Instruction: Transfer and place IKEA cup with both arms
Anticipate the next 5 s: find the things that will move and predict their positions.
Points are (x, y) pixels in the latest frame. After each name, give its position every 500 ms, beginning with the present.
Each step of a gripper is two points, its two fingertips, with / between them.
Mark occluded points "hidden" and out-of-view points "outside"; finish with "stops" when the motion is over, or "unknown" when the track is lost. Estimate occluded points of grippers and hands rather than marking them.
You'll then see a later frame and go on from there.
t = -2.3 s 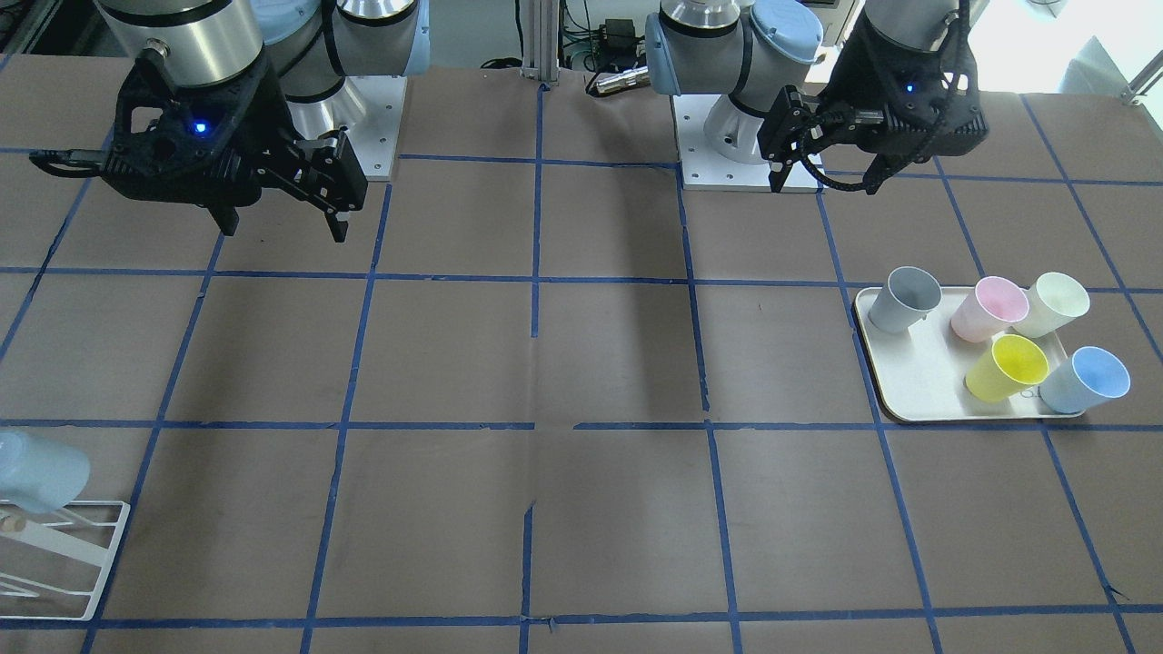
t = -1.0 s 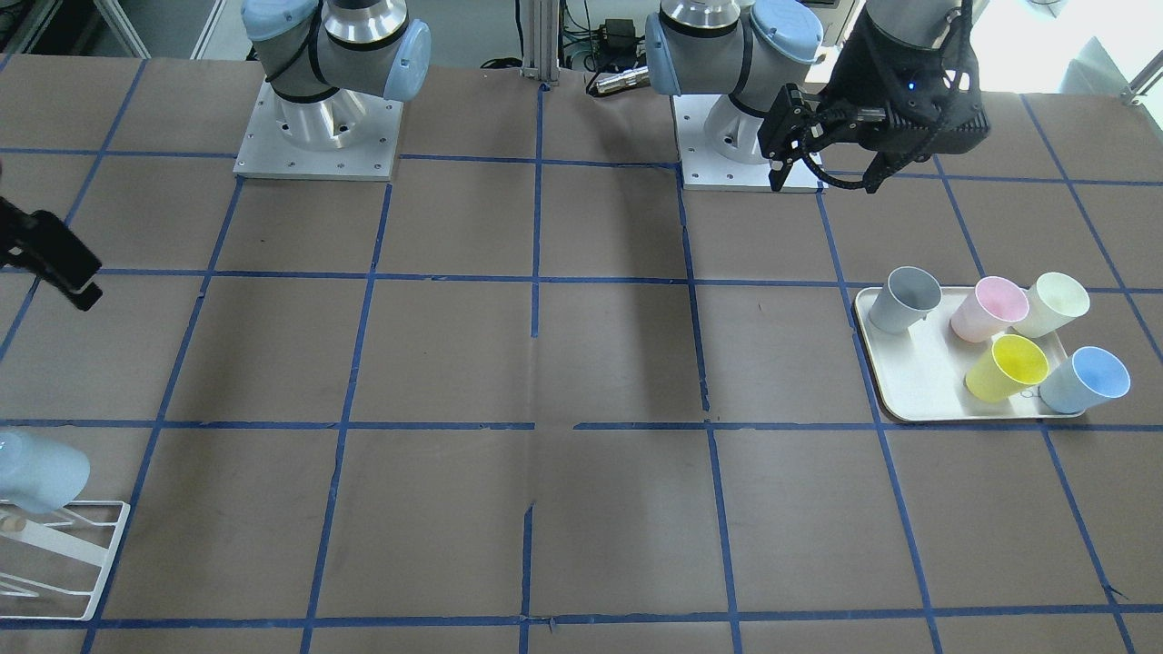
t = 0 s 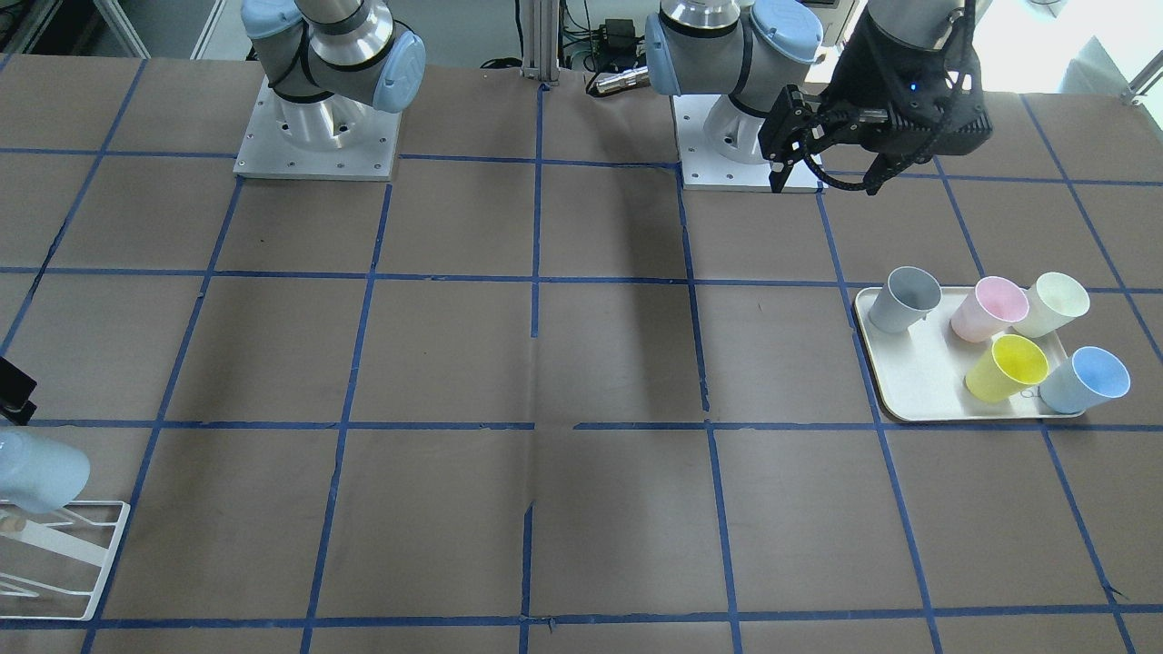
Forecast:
light blue plastic cup: (36, 470) (36, 470) (36, 470) (36, 470) (37, 470) (38, 468) (38, 418) (38, 368) (66, 318) (164, 270) (262, 222)
robot's left gripper: (863, 190)/(777, 188) (862, 196)/(777, 193) (859, 200)/(774, 198) (862, 194)/(777, 192) (854, 197)/(770, 195) (849, 205)/(766, 202) (803, 207)/(724, 192) (751, 206)/(678, 180) (670, 207)/(612, 162) (614, 217)/(581, 156) (585, 213)/(574, 139)
robot's right gripper: (19, 414)/outside (31, 436)/outside (37, 455)/outside (48, 470)/outside (49, 474)/outside (43, 478)/outside (25, 476)/outside outside (51, 303)/outside (143, 239)/(103, 238) (255, 211)/(222, 202)

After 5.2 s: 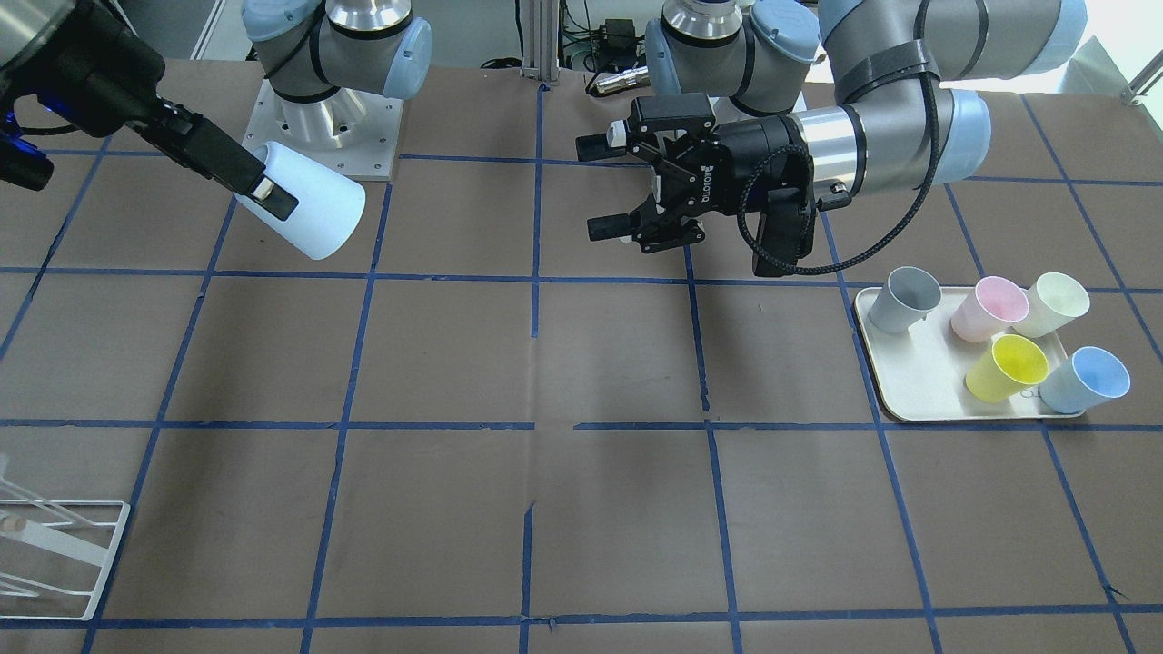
light blue plastic cup: (307, 200) (353, 184) (398, 167) (444, 151) (474, 148) (503, 145) (504, 141) (505, 137) (595, 205) (702, 288) (794, 318)
robot's left gripper: (584, 227)/(575, 154) (574, 237)/(572, 166) (539, 214)/(548, 138) (523, 178)/(537, 96) (491, 154)/(508, 69) (473, 138)/(485, 67) (469, 93)/(469, 90) (495, 119)/(495, 116) (574, 195)/(574, 193) (660, 288)/(659, 287) (768, 337)/(766, 337)
robot's right gripper: (291, 207)/(264, 194) (316, 200)/(305, 174) (399, 159)/(395, 130) (422, 173)/(419, 140) (457, 169)/(451, 137) (484, 170)/(474, 139) (474, 176)/(460, 133) (432, 225)/(411, 185) (369, 267)/(325, 229) (339, 265)/(261, 236) (317, 267)/(224, 253)

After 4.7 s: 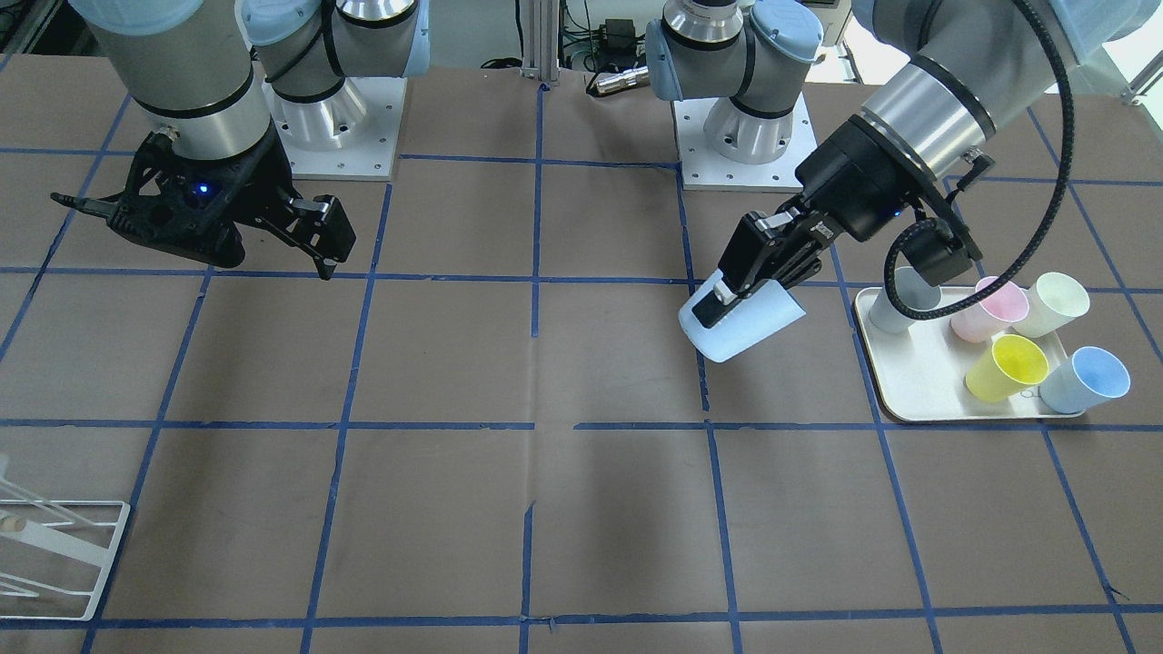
light blue plastic cup: (741, 318) (825, 319) (908, 320) (948, 334) (978, 352) (964, 360) (944, 367) (932, 371) stops
robot's left gripper: (699, 318)/(698, 318) (808, 336)/(806, 336) (900, 323)/(897, 323) (939, 336)/(936, 336) (944, 349)/(942, 349) (927, 361)/(925, 361) (916, 370)/(914, 369) (930, 371)/(897, 368) (972, 352)/(911, 348) (961, 302)/(884, 303) (853, 244)/(768, 236)
robot's right gripper: (325, 268)/(239, 245) (317, 265)/(223, 255) (314, 260)/(216, 257) stops

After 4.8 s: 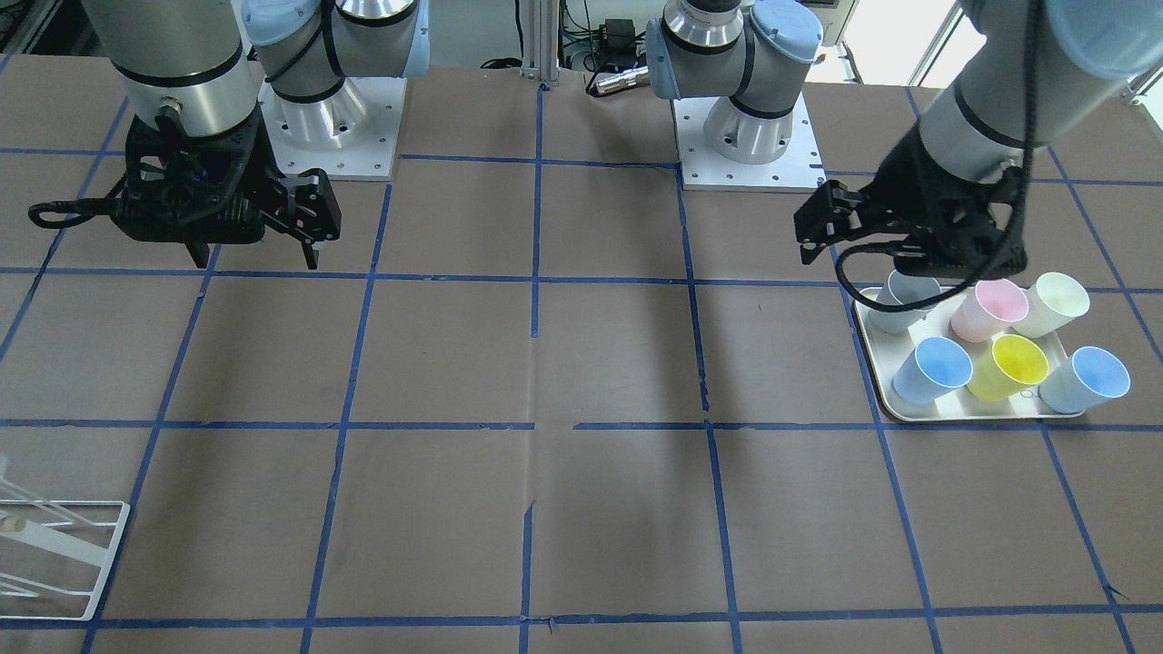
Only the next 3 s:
robot's left gripper: (894, 262)/(810, 258) (812, 216)/(729, 205) (809, 210)/(729, 200) stops
robot's right gripper: (308, 259)/(208, 258) (308, 258)/(208, 257) (308, 259)/(207, 257) (308, 259)/(207, 258) (309, 259)/(209, 258) (313, 259)/(213, 259) (336, 258)/(239, 259)

